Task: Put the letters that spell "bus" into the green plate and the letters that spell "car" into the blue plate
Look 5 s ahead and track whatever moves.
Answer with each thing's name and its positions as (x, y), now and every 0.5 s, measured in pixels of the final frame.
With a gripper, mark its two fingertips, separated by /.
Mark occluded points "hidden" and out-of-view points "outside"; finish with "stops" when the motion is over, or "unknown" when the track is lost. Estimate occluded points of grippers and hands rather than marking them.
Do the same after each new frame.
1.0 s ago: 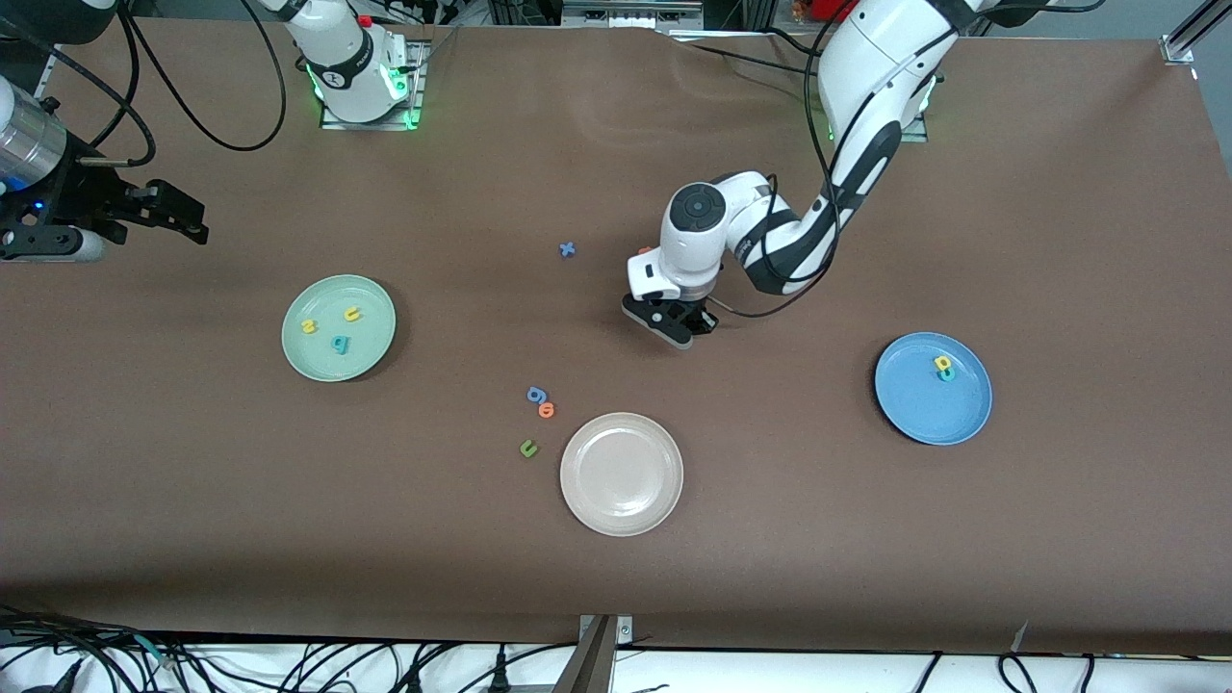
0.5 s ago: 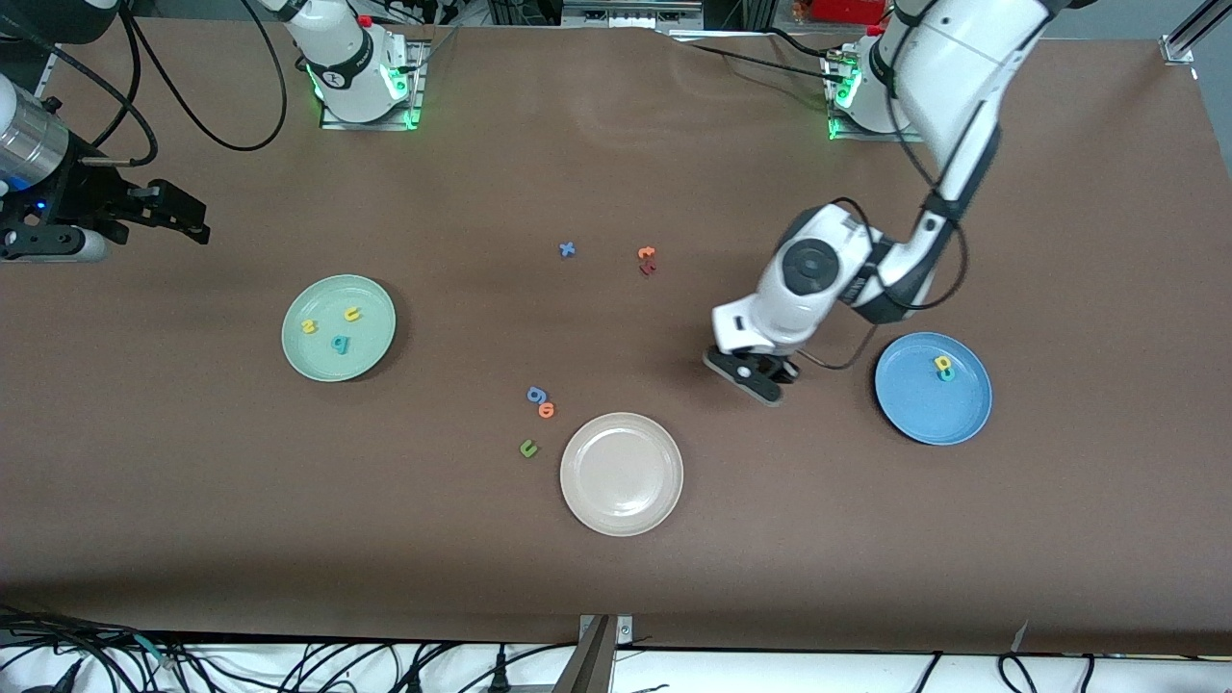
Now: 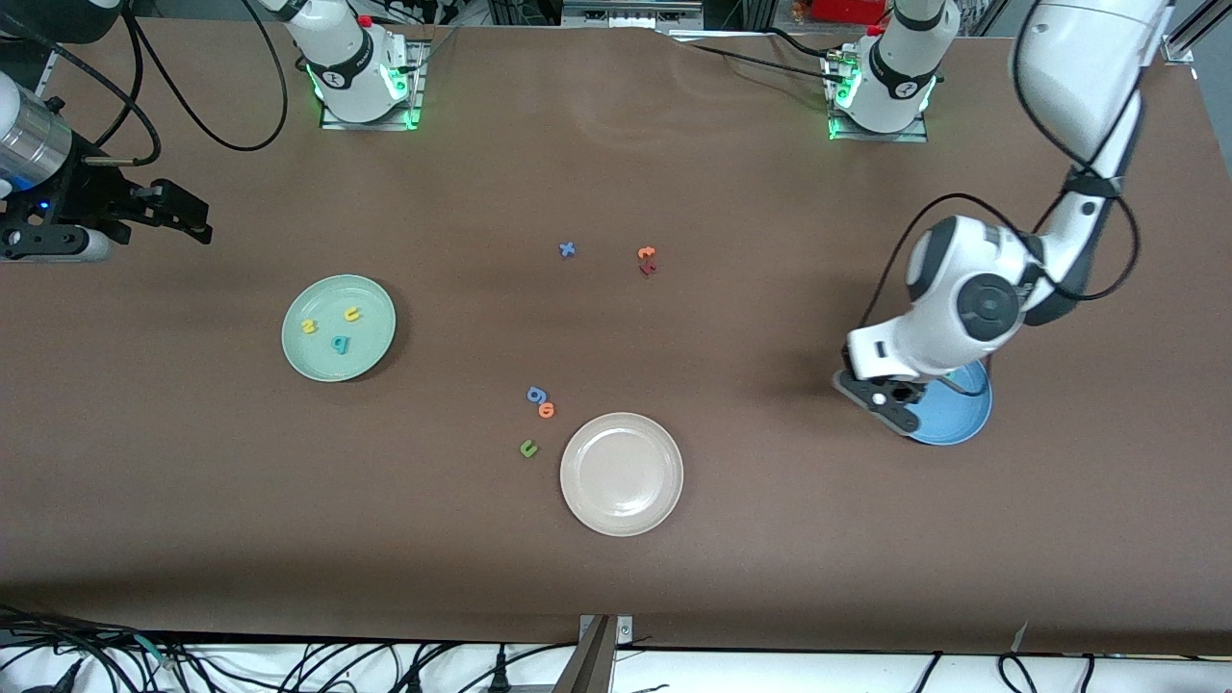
robot's left gripper: (853, 378)/(862, 384) (942, 370)/(950, 376) (939, 368)/(947, 373) (922, 367)/(950, 383) (992, 376)/(1053, 403) (1093, 347)/(1178, 374) (1180, 307)/outside (1153, 259)/outside (1109, 225)/(1199, 246) (1065, 198)/(1145, 204) (1057, 194)/(1133, 191)

